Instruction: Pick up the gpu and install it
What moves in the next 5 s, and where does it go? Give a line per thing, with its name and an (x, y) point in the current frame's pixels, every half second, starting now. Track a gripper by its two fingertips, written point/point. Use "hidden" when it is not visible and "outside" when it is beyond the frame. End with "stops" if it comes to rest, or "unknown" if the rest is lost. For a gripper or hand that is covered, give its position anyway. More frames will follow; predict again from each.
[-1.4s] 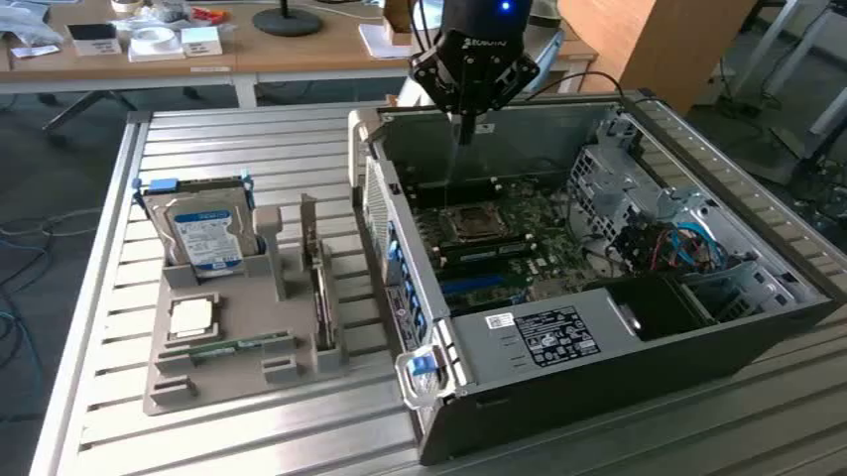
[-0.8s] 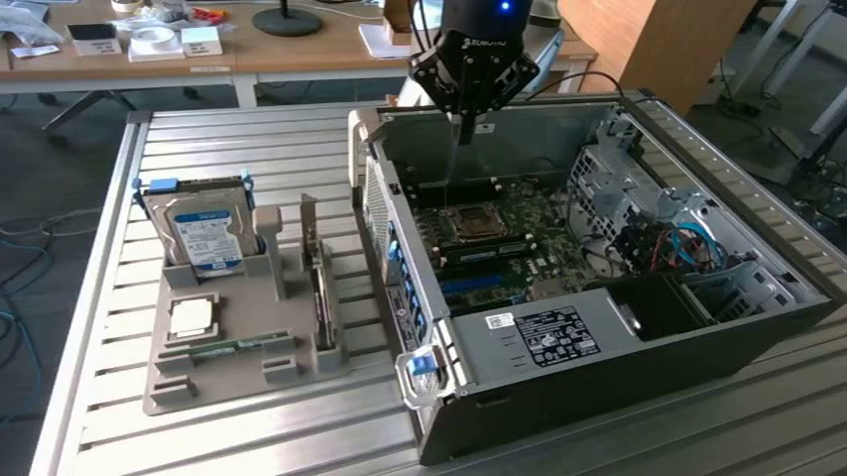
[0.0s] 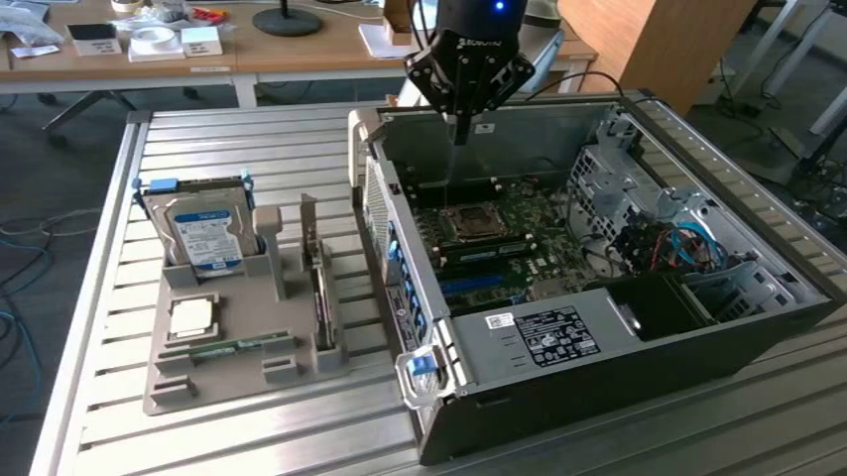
gripper: (457, 139)/(456, 139) (452, 139)/(452, 139) (447, 140)/(447, 140) (441, 140)/(441, 140) (435, 141)/(435, 141) (429, 141)/(429, 141) (425, 142)/(424, 142) (420, 142)/(420, 142) (416, 142)/(415, 142) (412, 143)/(411, 143) (408, 143)/(407, 143)

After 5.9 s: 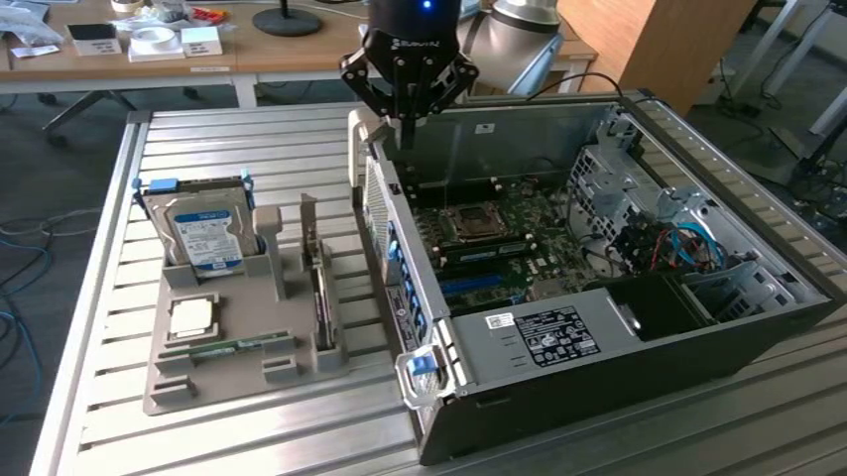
gripper: (404, 144)/(403, 144) (399, 144)/(399, 144) (396, 144)/(395, 144) (390, 145)/(389, 145) (382, 146)/(381, 146) (372, 147)/(371, 147) (362, 147)/(362, 148) (350, 149)/(350, 149) (337, 150)/(337, 150) (323, 151)/(323, 151) (315, 152)/(314, 152)

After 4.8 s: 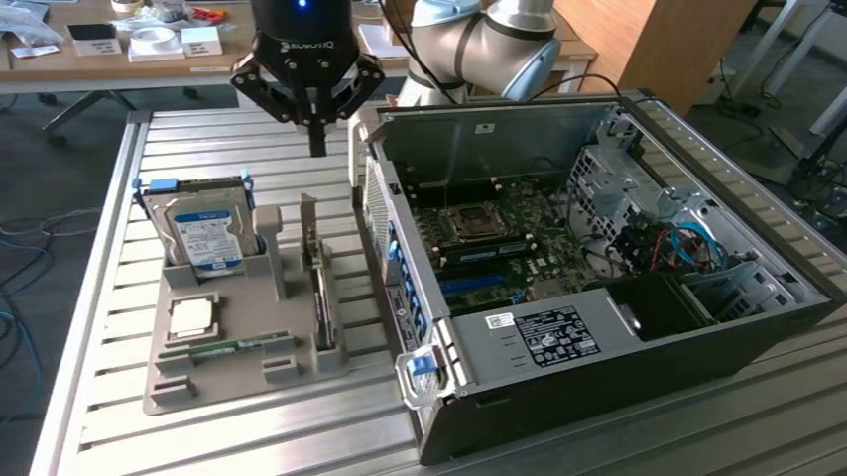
gripper: (318, 152)/(317, 152) (310, 152)/(309, 153) (305, 153)/(305, 153) (304, 153)/(303, 153) (303, 154)/(302, 154) (304, 158)/(303, 158) (304, 163)/(304, 163) (304, 167)/(304, 167) (304, 169)/(303, 169) stops

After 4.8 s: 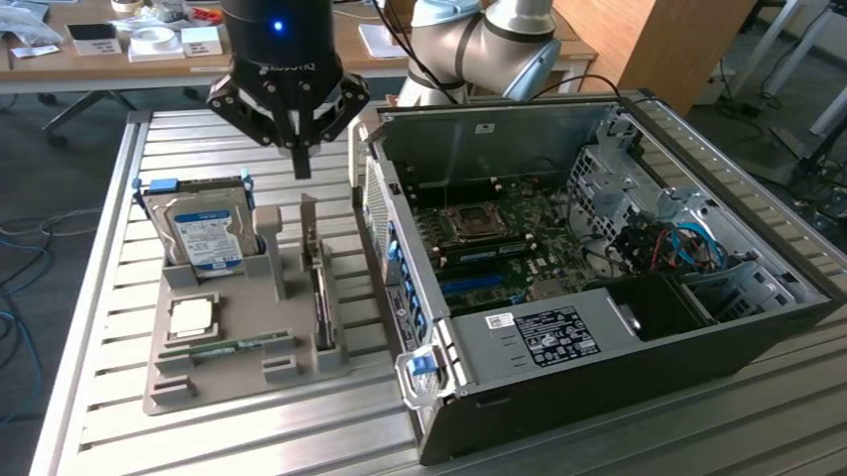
gripper: (302, 174)/(302, 174) (302, 177)/(301, 177) (302, 180)/(301, 180) (302, 182)/(301, 182) (302, 185)/(301, 185) (302, 188)/(301, 188) (302, 191)/(301, 191) stops

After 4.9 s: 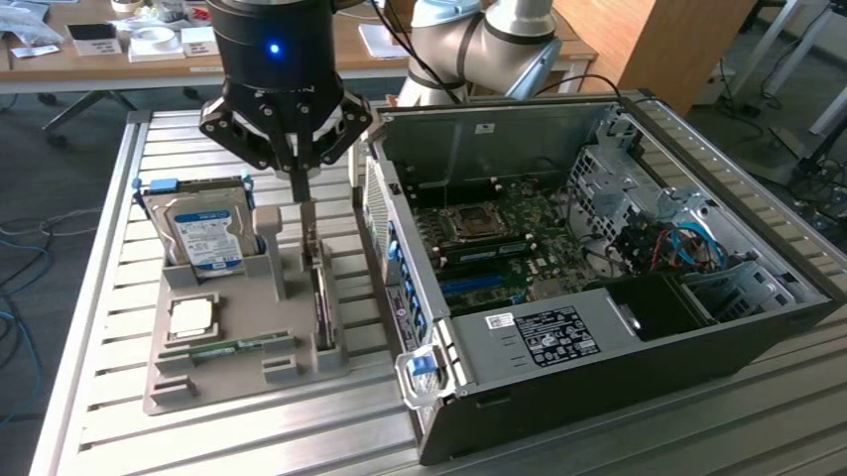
gripper: (302, 197)/(301, 197) (301, 199)/(301, 199) (301, 202)/(301, 202) (301, 203)/(301, 203) (301, 203)/(301, 203) (301, 203)/(301, 203) (307, 202)/(295, 203) (318, 201)/(284, 204) stops

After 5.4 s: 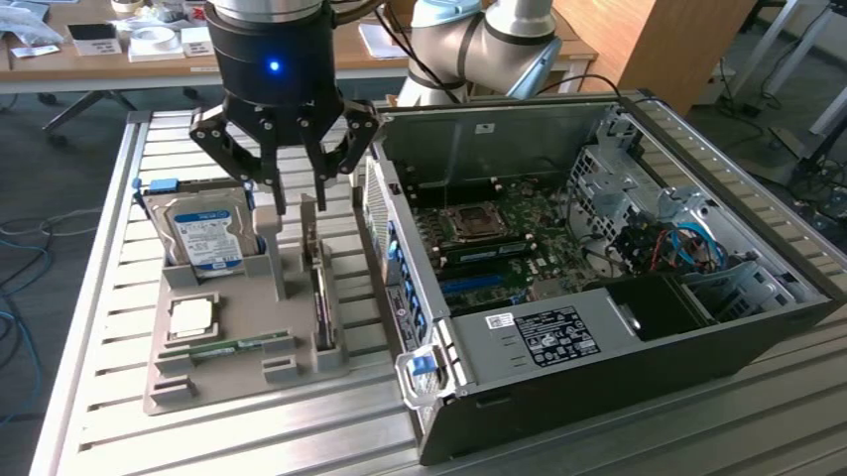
gripper: (320, 206)/(283, 209) (320, 210)/(284, 213) (320, 212)/(284, 215) (320, 214)/(285, 217) (321, 217)/(285, 220) (321, 220)/(286, 223) (321, 223)/(286, 226) (321, 226)/(287, 230) stops

